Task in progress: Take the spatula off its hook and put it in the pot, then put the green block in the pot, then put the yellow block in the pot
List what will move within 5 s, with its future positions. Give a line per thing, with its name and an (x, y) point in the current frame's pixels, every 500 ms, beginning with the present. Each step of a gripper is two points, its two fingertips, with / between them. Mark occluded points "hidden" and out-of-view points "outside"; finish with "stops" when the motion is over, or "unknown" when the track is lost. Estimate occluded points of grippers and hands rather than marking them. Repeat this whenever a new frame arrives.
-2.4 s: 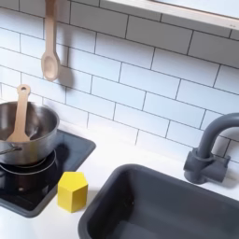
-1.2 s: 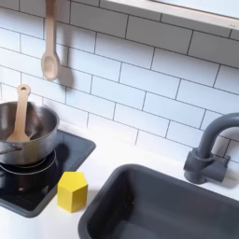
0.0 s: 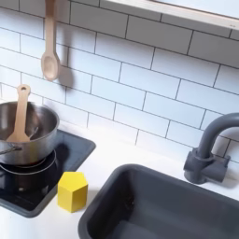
black robot gripper: outside outside outside outside outside outside outside outside (4, 98)/(0, 93) (5, 108)/(0, 103) (8, 125)/(0, 120)

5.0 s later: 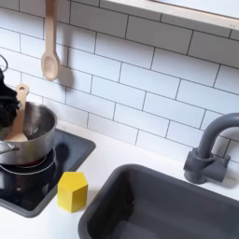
steel pot: (23, 133) (20, 133) (19, 133) stops
black robot gripper: (8, 125)/(0, 120) (8, 137)/(0, 131) (9, 131)/(0, 124) (10, 125)/(0, 118) outside outside outside outside outside outside outside

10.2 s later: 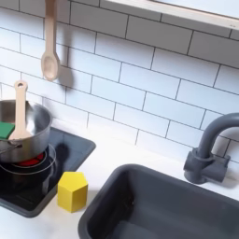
black robot gripper: outside outside outside outside (9, 172)/(0, 164) (11, 175)/(0, 166) (11, 176)/(0, 166) (38, 183)/(14, 170) (59, 192)/(27, 176) (68, 203)/(36, 184) (74, 204)/(42, 185)

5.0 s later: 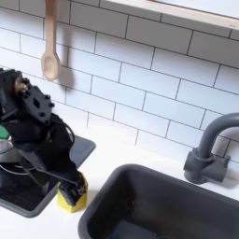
black robot gripper: (74, 204)/(42, 185) (77, 200)/(44, 182) (78, 196)/(45, 180) (79, 200)/(46, 184) (79, 204)/(47, 188) (80, 208)/(49, 192) (79, 211)/(50, 194) (78, 213)/(52, 196) (79, 213)/(53, 195) (84, 214)/(57, 196) (86, 214)/(61, 196)

